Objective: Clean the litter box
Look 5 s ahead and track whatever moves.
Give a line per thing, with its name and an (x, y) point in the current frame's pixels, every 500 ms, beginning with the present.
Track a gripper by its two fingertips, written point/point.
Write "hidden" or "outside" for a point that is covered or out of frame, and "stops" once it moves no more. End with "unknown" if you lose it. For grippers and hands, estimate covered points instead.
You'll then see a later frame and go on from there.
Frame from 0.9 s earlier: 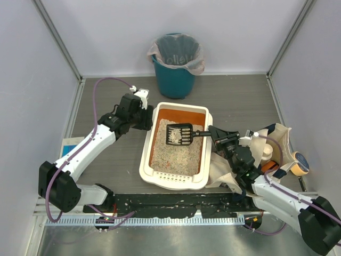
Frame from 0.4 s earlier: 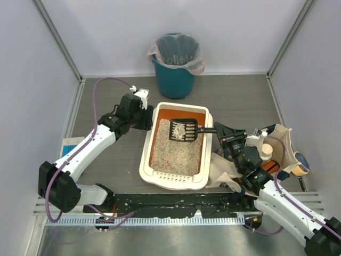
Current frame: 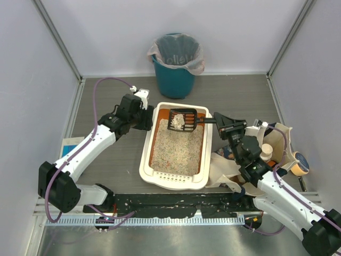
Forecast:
black slotted litter scoop: (189, 120) (195, 92) (199, 62) (201, 45) (192, 41) (185, 45) (183, 48) (192, 44) (204, 63) (195, 104) (181, 141)
beige litter clumps: (178, 122) (183, 92) (187, 61) (189, 47) (181, 51) hidden hidden hidden hidden hidden hidden
robot's left gripper: (141, 121)/(152, 124) (141, 121)/(153, 124) (141, 121)/(153, 124) (141, 121)/(153, 124) (142, 121)/(154, 124) (144, 122)/(155, 125) (144, 122)/(156, 125) (145, 122)/(156, 125) (144, 122)/(155, 125) (138, 120)/(150, 123) (134, 117)/(147, 120)
robot's right gripper: (216, 113)/(216, 115) (223, 87)/(223, 88) (228, 58)/(228, 60) (229, 39)/(229, 41) (212, 24)/(214, 26) (185, 36)/(188, 36) (175, 45)/(177, 44) (193, 37)/(197, 35) (220, 53)/(224, 52) (210, 83)/(213, 83) (182, 118)/(183, 117)

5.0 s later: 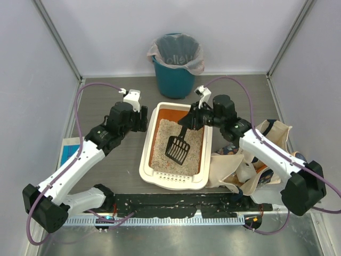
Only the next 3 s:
black slotted litter scoop: (180, 145) (176, 151) stops
robot's left gripper: (134, 117)/(147, 120) (135, 118)/(148, 121) (135, 118)/(149, 121) (136, 118)/(149, 121) (133, 118)/(149, 121) (116, 111)/(138, 113) (106, 110)/(128, 108)
robot's right gripper: (179, 123)/(180, 122) (175, 130)/(176, 130) (173, 132)/(182, 127) (173, 124)/(187, 116) (189, 113)/(206, 108) (225, 115)/(244, 115) (230, 115)/(249, 116)

